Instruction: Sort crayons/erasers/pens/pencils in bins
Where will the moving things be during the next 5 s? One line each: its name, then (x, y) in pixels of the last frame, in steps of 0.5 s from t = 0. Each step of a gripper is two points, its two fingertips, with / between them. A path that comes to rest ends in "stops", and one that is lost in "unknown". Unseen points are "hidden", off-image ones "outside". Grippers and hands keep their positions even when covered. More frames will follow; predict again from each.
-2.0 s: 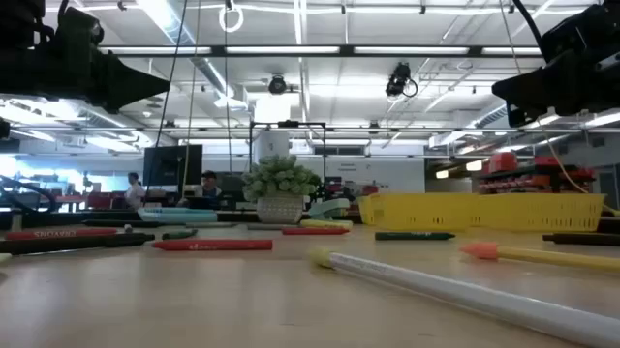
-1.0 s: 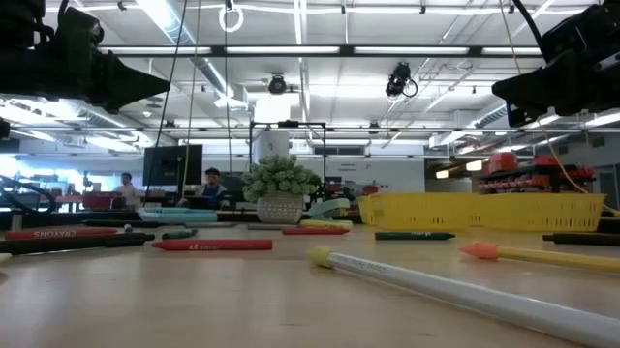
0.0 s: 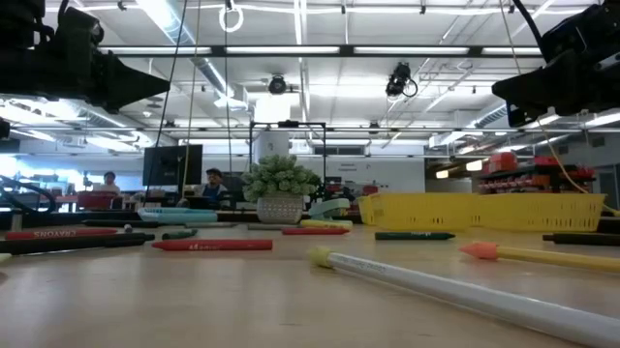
robot's left gripper: (170, 88)/(170, 87) (170, 88)/(170, 87) (170, 88)/(170, 87) (170, 70)/(169, 68) (165, 48)/(165, 44) (167, 42)/(167, 36) (221, 63)/(224, 57) (275, 52)/(276, 48) (287, 34)/(287, 31) (284, 59)/(284, 57) (283, 64)/(282, 62)
robot's right gripper: (493, 91)/(491, 92) (493, 91)/(491, 92) (493, 91)/(491, 92) (493, 91)/(491, 92) (492, 86)/(490, 87) (483, 90)/(481, 91) (478, 119)/(477, 120) (466, 112)/(466, 114) (493, 154)/(494, 157) (557, 198)/(552, 201) (590, 233)/(582, 232)

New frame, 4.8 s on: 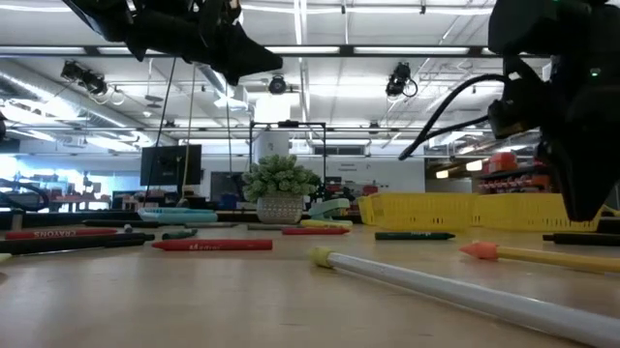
black pen: (608, 240) (611, 240) (613, 240) (612, 240) (594, 225) (535, 181) (458, 145) (464, 161) (470, 183) (475, 191) (478, 192)
robot's left gripper: (283, 64)/(283, 62) (282, 66)/(282, 64) (281, 68)/(281, 67) (281, 69)/(281, 68) (281, 70)/(281, 69) (281, 70)/(281, 69) (281, 70)/(281, 69) (280, 71)/(280, 71) (279, 72)/(279, 71) (273, 83)/(273, 82) (274, 81)/(273, 80)
robot's right gripper: (586, 221)/(579, 222) (606, 248)/(597, 245) (609, 251)/(603, 249) (602, 253)/(596, 251) (576, 225)/(573, 225) (489, 175)/(489, 175) (425, 132)/(426, 132) (449, 157)/(451, 156) (453, 187)/(454, 186) (466, 191)/(468, 190) (469, 192)/(470, 191)

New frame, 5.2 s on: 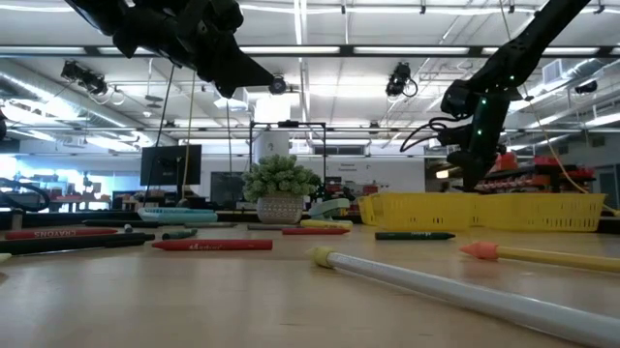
dark green crayon: (415, 236) (415, 236) (415, 236) (415, 236) (415, 236) (415, 236) (415, 236) (415, 236) (416, 236) (414, 212) (409, 175)
robot's left gripper: (274, 81)/(273, 80) (273, 82)/(273, 81) (271, 85)/(271, 84) (267, 93)/(266, 92) (271, 92)/(271, 92) (260, 68)/(260, 67) (242, 78)/(242, 77) stops
robot's right gripper: (467, 192)/(469, 191) (466, 192)/(470, 191) (461, 182)/(468, 180) (426, 149)/(429, 152) (407, 138)/(407, 142) (401, 176)/(400, 178) (396, 211)/(394, 212) (411, 238)/(408, 236) (411, 237)/(409, 237) (420, 224)/(418, 223) (406, 149)/(406, 149)

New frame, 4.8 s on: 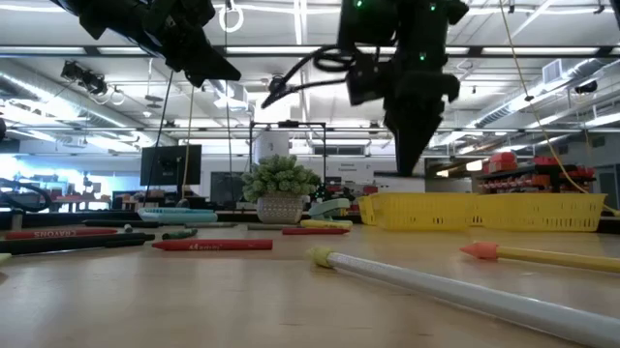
robot's left gripper: (240, 77)/(240, 76) (240, 78)/(240, 77) (239, 79)/(239, 78) (239, 80)/(239, 79) (239, 79)/(239, 79) (238, 80)/(238, 79) (240, 77)/(239, 77) (244, 72)/(244, 72) (237, 80)/(237, 79) (228, 83)/(228, 83) (224, 83)/(224, 83)
robot's right gripper: (404, 174)/(403, 174) (406, 157)/(406, 157) (415, 201)/(414, 200) (420, 217)/(420, 217) (426, 227)/(426, 227) (418, 203)/(419, 203) (382, 153)/(383, 154) (330, 149)/(330, 151) (311, 201)/(311, 200) (310, 212)/(310, 212) (322, 237)/(321, 235)

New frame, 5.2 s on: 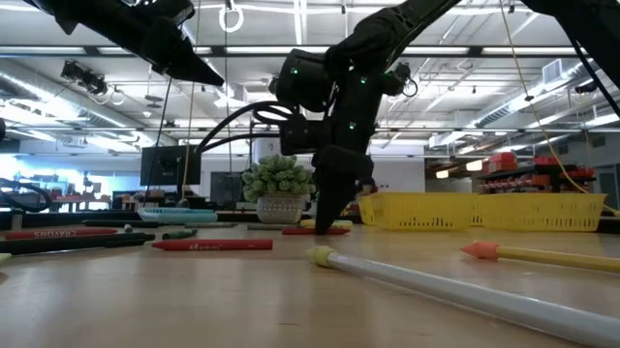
red crayon: (316, 231) (318, 231) (319, 210) (349, 160) (390, 179) (428, 188) hidden hidden hidden hidden hidden
robot's left gripper: (224, 83)/(224, 83) (223, 85)/(223, 85) (222, 87)/(222, 87) (221, 88)/(221, 88) (218, 93)/(218, 93) (216, 97)/(216, 96) (217, 96)/(217, 96) (216, 97)/(216, 97) (216, 98)/(216, 97) (220, 91)/(221, 90) (222, 88)/(222, 87)
robot's right gripper: (323, 236)/(322, 235) (329, 238)/(328, 238) (324, 207)/(323, 207) (351, 148)/(350, 148) (394, 180)/(394, 180) (431, 189)/(431, 189) (426, 210)/(426, 210) (425, 216)/(425, 216) (422, 216)/(422, 216) (425, 226)/(425, 225) (425, 226)/(425, 225)

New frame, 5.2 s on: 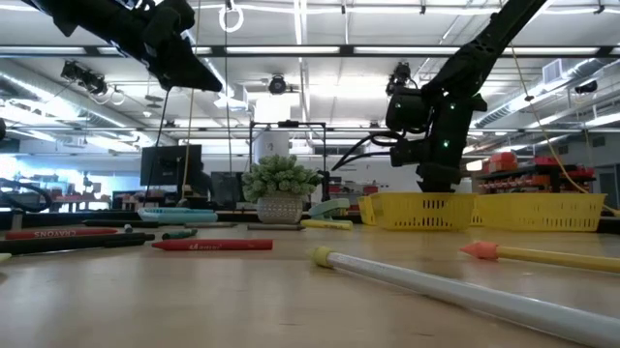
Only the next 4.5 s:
gray crayon: (275, 227) (275, 227) (275, 227) (275, 227) (275, 227) (275, 227) (275, 227) (275, 227) (294, 216) (323, 193)
robot's left gripper: (222, 89)/(222, 87) (220, 92)/(220, 91) (243, 100)/(245, 97) (281, 148)/(283, 147) (274, 201)/(271, 201) (277, 216)/(273, 217) (266, 227)/(263, 228) (266, 236)/(264, 237) (268, 235)/(268, 235) (315, 195)/(315, 195)
robot's right gripper: (425, 226)/(425, 225) (412, 206)/(414, 206) (408, 175)/(410, 176) (414, 119)/(416, 122) (432, 125)/(434, 127) (431, 122)/(432, 124) (424, 116)/(425, 118) (424, 115)/(425, 117) (424, 116)/(426, 118) (440, 128)/(442, 131)

